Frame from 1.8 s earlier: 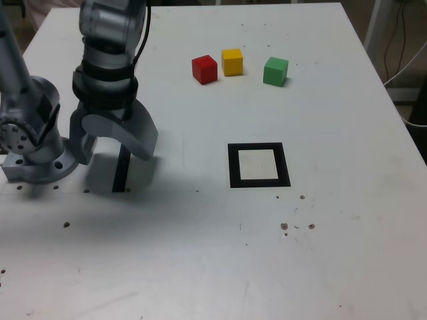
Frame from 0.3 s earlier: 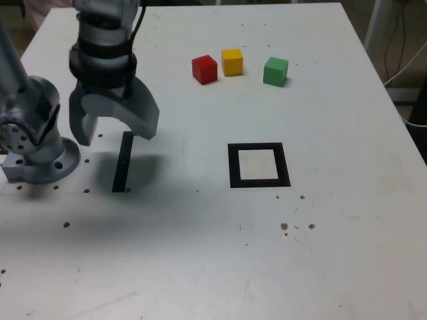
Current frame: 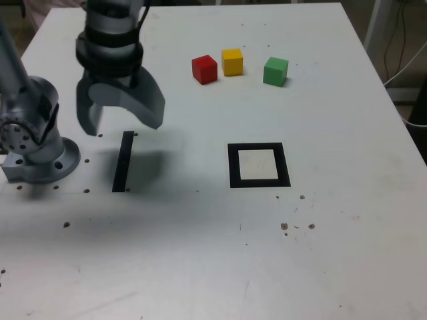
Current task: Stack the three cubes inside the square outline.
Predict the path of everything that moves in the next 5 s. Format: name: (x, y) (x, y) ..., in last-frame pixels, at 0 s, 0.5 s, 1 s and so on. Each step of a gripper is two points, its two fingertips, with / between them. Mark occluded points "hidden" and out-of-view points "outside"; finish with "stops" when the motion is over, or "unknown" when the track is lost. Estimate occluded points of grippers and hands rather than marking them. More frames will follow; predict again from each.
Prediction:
gripper: (157, 137)/(98, 125) (173, 115)/(117, 105) (205, 91)/(156, 82) (218, 74)/(172, 65) (216, 68)/(171, 58) (219, 67)/(174, 54) (224, 66)/(180, 51) (225, 70)/(183, 53) (224, 78)/(185, 59) (227, 81)/(190, 60) (228, 87)/(191, 68)

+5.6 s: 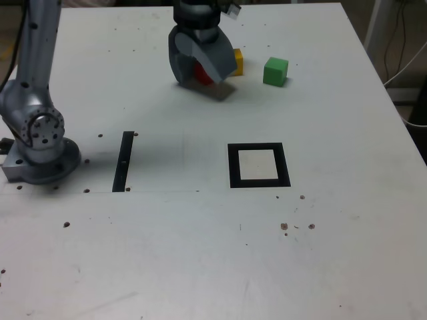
red cube: (205, 69) (204, 70) (202, 69) (200, 64) (200, 59) (202, 70) (209, 91) (218, 109) (242, 129) (251, 147) (256, 155)
gripper: (225, 96)/(192, 80) (211, 91)/(194, 82) (212, 90)/(195, 82) (212, 85)/(195, 76) (212, 80)/(194, 72) (216, 93)/(194, 86) (226, 114)/(200, 110) (237, 132)/(210, 129) (261, 152)/(233, 150) (273, 172)/(245, 170) (277, 181)/(248, 179)

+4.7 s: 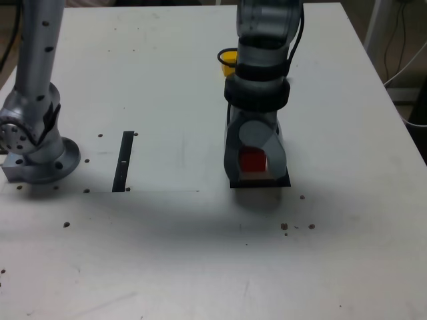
red cube: (253, 154) (258, 156) (262, 157) stops
gripper: (272, 178)/(244, 176) (301, 180)/(248, 175) (301, 178)/(243, 174) (296, 142)/(237, 142) (278, 111)/(221, 110) (266, 77)/(213, 74) (256, 64)/(206, 58) (263, 56)/(217, 51) (260, 59)/(216, 54) (251, 74)/(218, 69) (244, 71)/(227, 69)

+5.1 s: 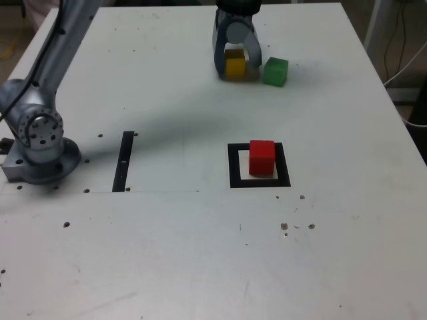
yellow cube: (235, 63) (235, 61) (236, 52) (238, 65) (245, 93) (253, 116) (258, 130) (262, 137) stops
gripper: (244, 71)/(227, 69) (245, 69)/(227, 67) (247, 57)/(227, 54) (252, 76)/(229, 72) (258, 106)/(233, 102) (271, 130)/(245, 128) (273, 144)/(248, 141) (277, 151)/(252, 147) (295, 152)/(250, 145) (302, 155)/(244, 145) (298, 129)/(238, 121)

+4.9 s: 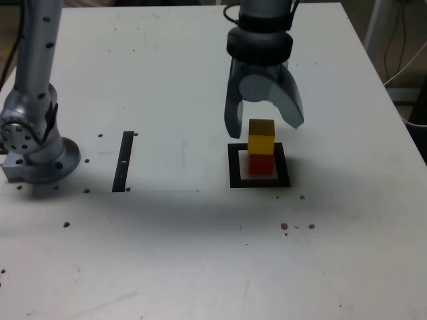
gripper: (301, 138)/(241, 131) (297, 116)/(236, 110) (294, 95)/(237, 89) (296, 76)/(245, 70) (307, 61)/(258, 56) (312, 60)/(264, 54) (312, 62)/(265, 53) (305, 63)/(260, 49) (304, 74)/(261, 59) (297, 87)/(262, 73) (282, 84)/(266, 78)

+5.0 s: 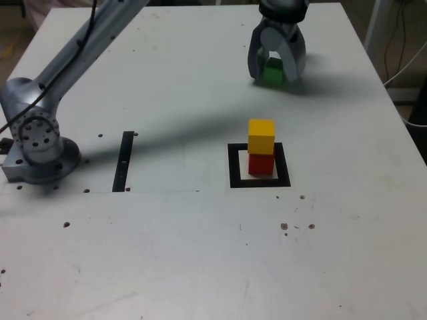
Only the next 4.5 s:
green cube: (275, 71) (271, 71) (274, 66) (258, 51) (247, 57) (249, 69) (253, 82) (254, 95) (256, 106) (261, 117)
gripper: (282, 84)/(265, 78) (283, 84)/(266, 78) (286, 78)/(269, 72) (272, 63)/(252, 58) (263, 71)/(242, 67) (265, 84)/(242, 80) (267, 97)/(243, 93) (270, 112)/(245, 108) (272, 124)/(247, 119) (282, 135)/(251, 129)

